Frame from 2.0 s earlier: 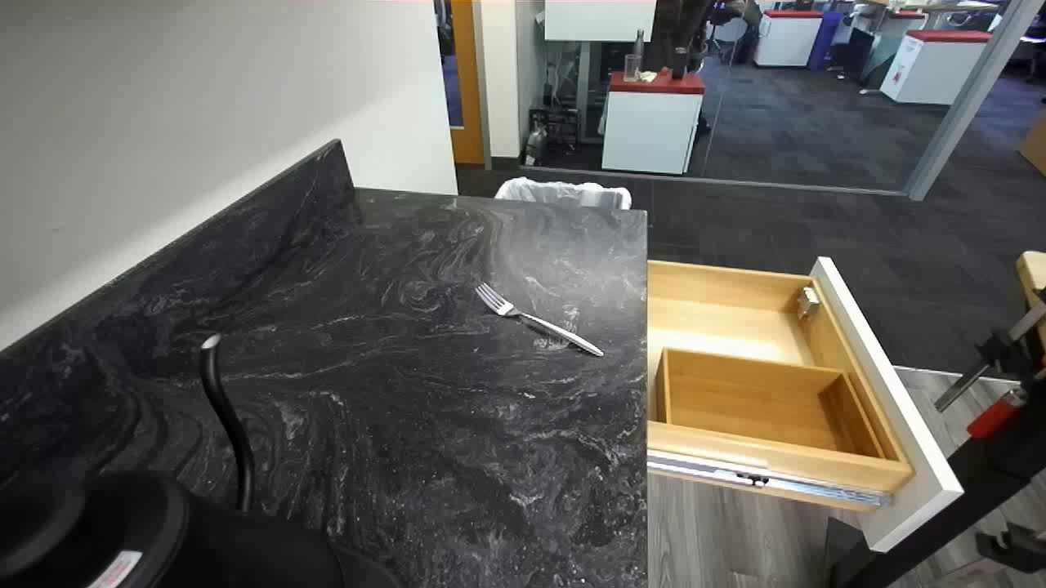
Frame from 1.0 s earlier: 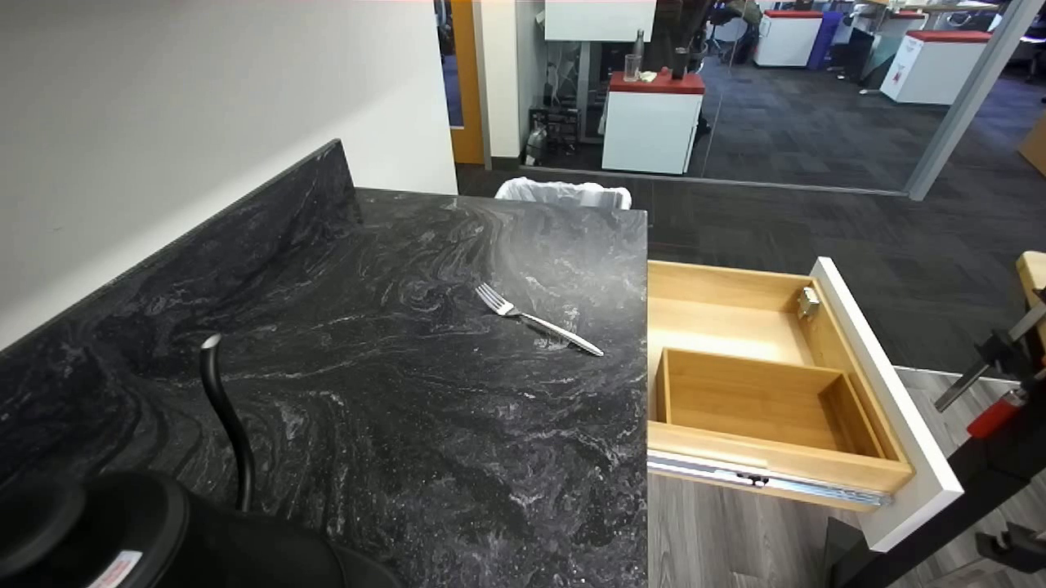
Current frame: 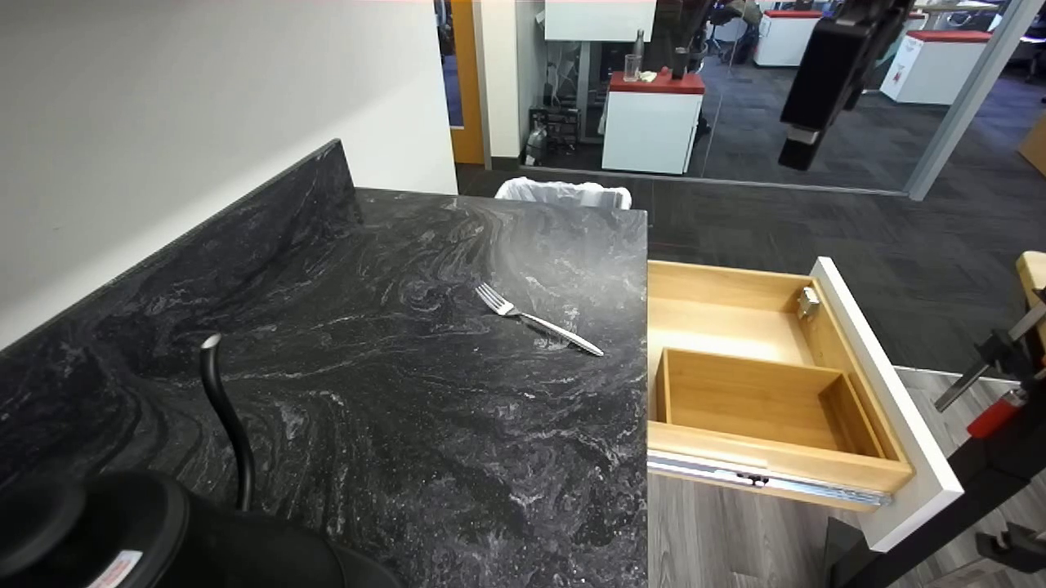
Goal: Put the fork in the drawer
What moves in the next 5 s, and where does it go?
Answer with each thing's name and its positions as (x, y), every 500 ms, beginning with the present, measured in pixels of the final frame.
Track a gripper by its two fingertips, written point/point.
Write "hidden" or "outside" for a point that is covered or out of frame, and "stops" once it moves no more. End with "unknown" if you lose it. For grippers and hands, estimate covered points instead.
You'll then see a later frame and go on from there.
gripper: (834, 105)/(792, 159) (810, 109)/(768, 163) (782, 133)/(731, 186) (694, 211)/(645, 264) (635, 247)/(590, 293) (596, 262)/(557, 300) (582, 280)/(545, 316) (563, 279)/(528, 316) (546, 283)/(511, 321) (544, 293)/(512, 331) (532, 298)/(508, 327)

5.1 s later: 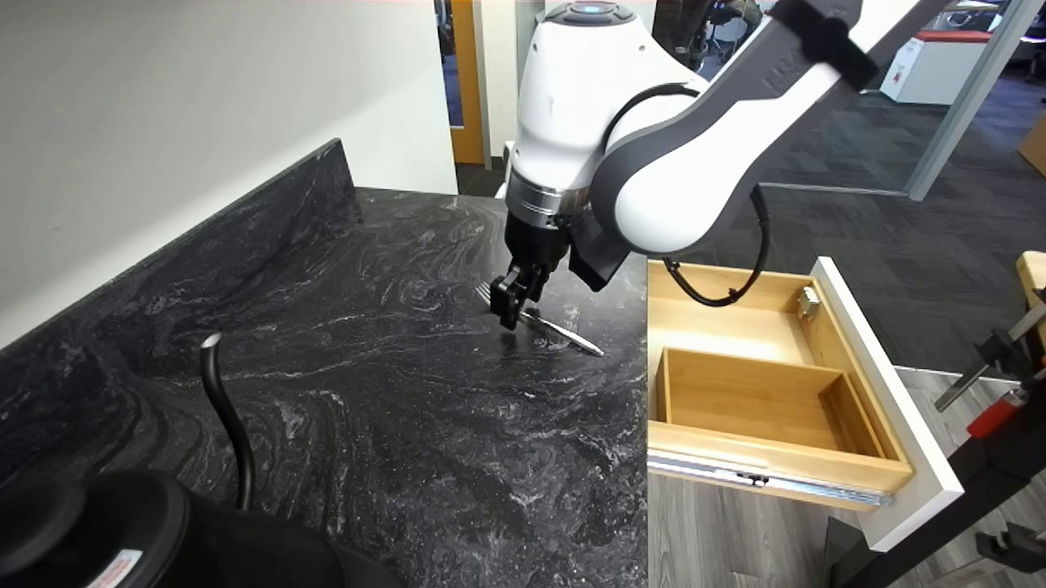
silver fork: (539, 322) (541, 320) (552, 300) (565, 277) (591, 258) (658, 244) (742, 248) (817, 264) (845, 292) (826, 307) (807, 324)
gripper: (531, 299)/(508, 326) (523, 307)/(517, 314) (521, 307)/(519, 309) (526, 278)/(524, 279) (565, 243)/(563, 245) (625, 237)/(623, 239) (706, 243)/(704, 246) (780, 262)/(779, 265) (799, 299)/(799, 303) (776, 317)/(776, 320) (764, 329)/(765, 332)

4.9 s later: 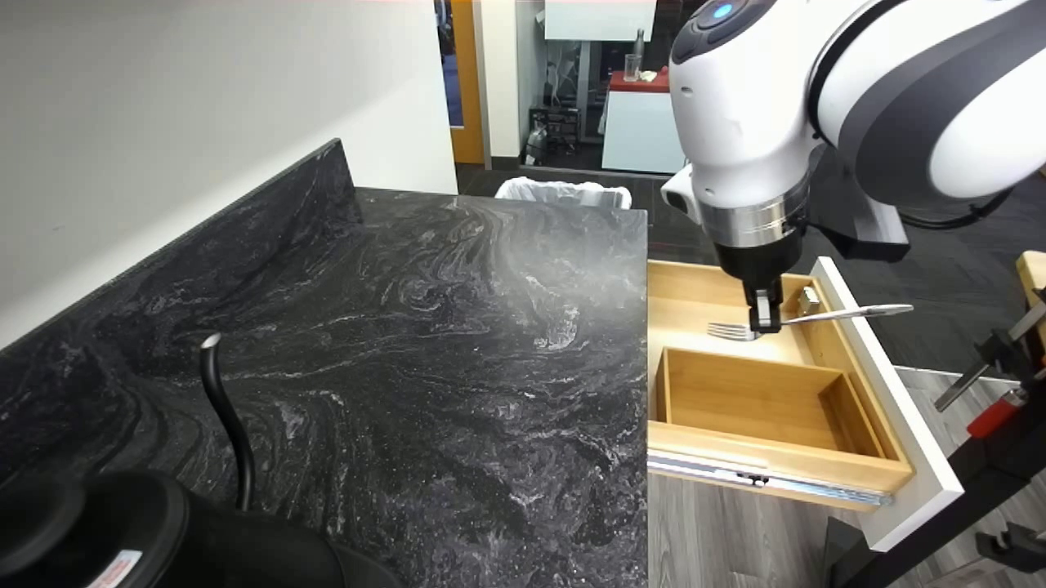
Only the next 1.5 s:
silver fork: (809, 322) (801, 338) (807, 353) (782, 400)
gripper: (767, 326)/(768, 329) (762, 343)/(763, 346) (774, 352)/(775, 355) (777, 340)/(784, 369)

